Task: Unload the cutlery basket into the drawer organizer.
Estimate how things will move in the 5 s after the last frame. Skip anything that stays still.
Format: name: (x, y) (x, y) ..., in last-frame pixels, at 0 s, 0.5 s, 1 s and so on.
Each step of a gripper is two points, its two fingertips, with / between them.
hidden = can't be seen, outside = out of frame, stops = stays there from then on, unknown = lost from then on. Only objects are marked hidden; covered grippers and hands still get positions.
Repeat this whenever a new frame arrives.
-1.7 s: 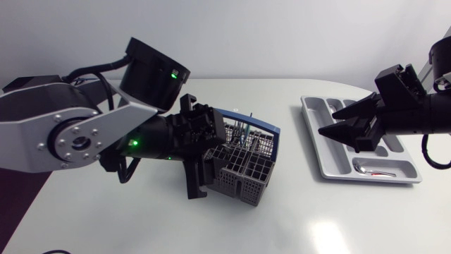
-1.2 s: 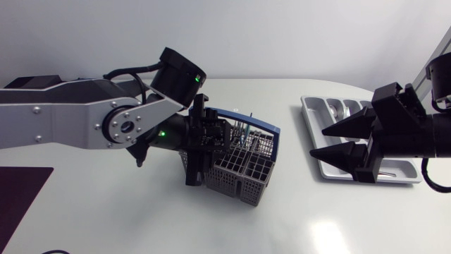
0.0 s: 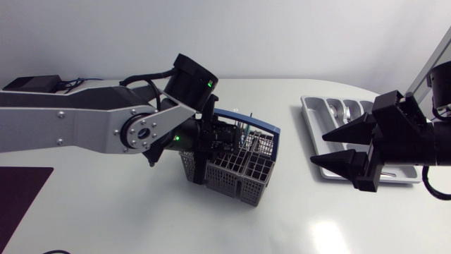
small metal spoon: hidden hidden hidden hidden (287, 142) hidden hidden (292, 142) (309, 144) (336, 147) (363, 150)
robot's left gripper: (228, 149)/(227, 151) (225, 133)/(225, 135) (213, 120)/(213, 122) (236, 118)/(238, 120) (266, 124)/(268, 126) (269, 127)/(271, 129) (267, 122)/(269, 124) (259, 121)/(272, 129) (226, 88)/(253, 99) (211, 113)/(236, 130) (210, 129)/(234, 148)
robot's right gripper: (308, 162)/(321, 139) (311, 162)/(324, 139) (310, 164)/(323, 140) (319, 163)/(334, 136) (301, 165)/(323, 134) (283, 145)/(298, 127) (283, 137)/(286, 133) (284, 139)/(285, 139) (316, 148)/(317, 148) (344, 154)/(344, 154) (361, 150)/(361, 150)

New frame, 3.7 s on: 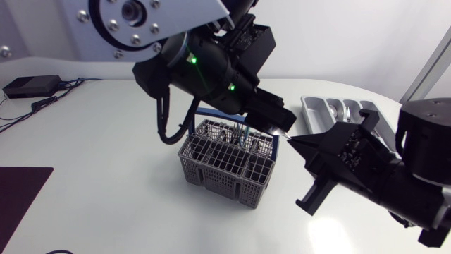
small metal spoon: (292, 142) (319, 145) (346, 148) (373, 152) (374, 160) (375, 169) stops
robot's left gripper: (252, 115)/(274, 128) (219, 83)/(247, 96) (209, 121)/(233, 139) (210, 132)/(233, 152) (212, 138)/(235, 160) (216, 143)/(238, 165) (218, 152)/(238, 174) (210, 152)/(230, 175) (172, 166)/(188, 188) (177, 175)/(181, 181) (186, 161)/(189, 164)
robot's right gripper: (290, 143)/(290, 142) (335, 147)/(335, 147) (349, 155)/(349, 154) (370, 157)/(370, 157) (375, 166)/(375, 165) (374, 171)/(377, 156) (357, 162)/(364, 139) (320, 147)/(331, 122) (292, 134)/(303, 121) (278, 133)/(279, 132) (265, 152)/(265, 152)

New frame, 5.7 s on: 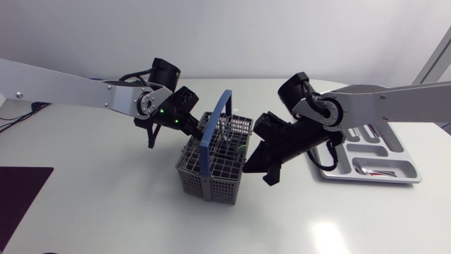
blue chopstick: (230, 141) (230, 141) hidden hidden hidden hidden hidden (235, 121) (241, 104) (259, 111) (263, 117)
robot's left gripper: (196, 129)/(199, 131) (169, 114)/(172, 117) (195, 117)/(199, 124) (235, 137)/(240, 147) (244, 135)/(249, 147) (241, 140)/(244, 146) (244, 137)/(245, 139) (254, 104)/(255, 106) (256, 76)/(258, 79) (268, 84)/(270, 86) (271, 92)/(273, 94)
robot's right gripper: (243, 173)/(243, 173) (266, 158)/(266, 158) (275, 159)/(275, 159) (292, 161)/(292, 159) (300, 166)/(303, 158) (301, 167)/(304, 157) (301, 169)/(303, 159) (292, 170)/(294, 160) (274, 162)/(277, 152) (261, 148)/(268, 125) (257, 137)/(260, 129)

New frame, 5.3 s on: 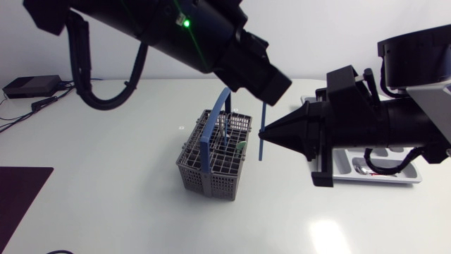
blue chopstick: (263, 120) (280, 120) (318, 122) (331, 123) (326, 133) (319, 140) stops
green plastic spoon: (239, 155) (239, 155) (239, 155) hidden hidden hidden hidden hidden (248, 130) (270, 102) (284, 99)
robot's left gripper: (270, 91)/(272, 93) (233, 59)/(266, 80) (229, 75)/(256, 108) (237, 120)/(242, 160) (244, 136)/(240, 173) (244, 132)/(241, 158) (240, 140)/(240, 151) (244, 139)/(244, 141) (251, 116)/(251, 119) (265, 90)/(266, 92) (275, 88)/(277, 89)
robot's right gripper: (258, 136)/(258, 135) (278, 135)/(278, 134) (322, 130)/(322, 130) (329, 132)/(330, 132) (324, 137)/(332, 137) (323, 130)/(339, 129) (323, 128)/(340, 126) (320, 127)/(338, 122) (311, 132)/(330, 118) (296, 133)/(319, 113) (285, 120)/(308, 100)

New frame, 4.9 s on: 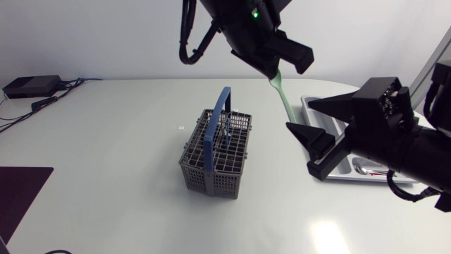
green plastic spoon: (283, 97) (286, 103) (287, 104) (287, 107) (293, 115) (332, 135) (362, 150) (384, 162) (378, 165) stops
robot's left gripper: (272, 83)/(274, 84) (273, 91)/(275, 92) (274, 92)/(276, 93) (273, 95)/(275, 96) (256, 87)/(288, 97) (232, 68)/(266, 80) (218, 88)/(251, 103) (211, 96)/(243, 114) (204, 96)/(236, 114) (202, 106)/(233, 129) (190, 106)/(221, 131)
robot's right gripper: (285, 125)/(308, 104) (278, 113)/(295, 98) (277, 111)/(284, 104) (279, 109)/(281, 108) (283, 115)/(285, 113) (325, 131)/(326, 129) (359, 160)/(360, 158) (373, 164)/(373, 163) (369, 168)/(369, 167) (379, 159)/(384, 141) (312, 152)/(319, 129)

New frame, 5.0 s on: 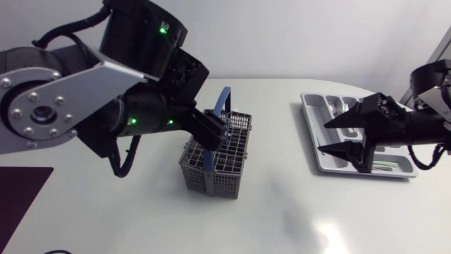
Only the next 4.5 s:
blue chopstick: (228, 139) (228, 139) (228, 139) (228, 137) (229, 136) (247, 130) (289, 119) (332, 108) (338, 123) (331, 142)
robot's left gripper: (190, 106)/(221, 131) (184, 110)/(216, 136) (180, 110)/(212, 138) (172, 110)/(204, 138) (169, 109)/(202, 137) (169, 109)/(202, 137) (169, 108)/(202, 137) (169, 109)/(200, 139) (167, 110)/(198, 140) (165, 110)/(197, 140)
robot's right gripper: (312, 152)/(319, 129) (255, 141)/(263, 127) (232, 138)/(237, 131) (225, 137)/(228, 133) (224, 133)/(224, 133) (242, 116)/(242, 116) (287, 86)/(287, 86) (337, 98)/(337, 98) (338, 111)/(339, 111) (325, 126)/(325, 126)

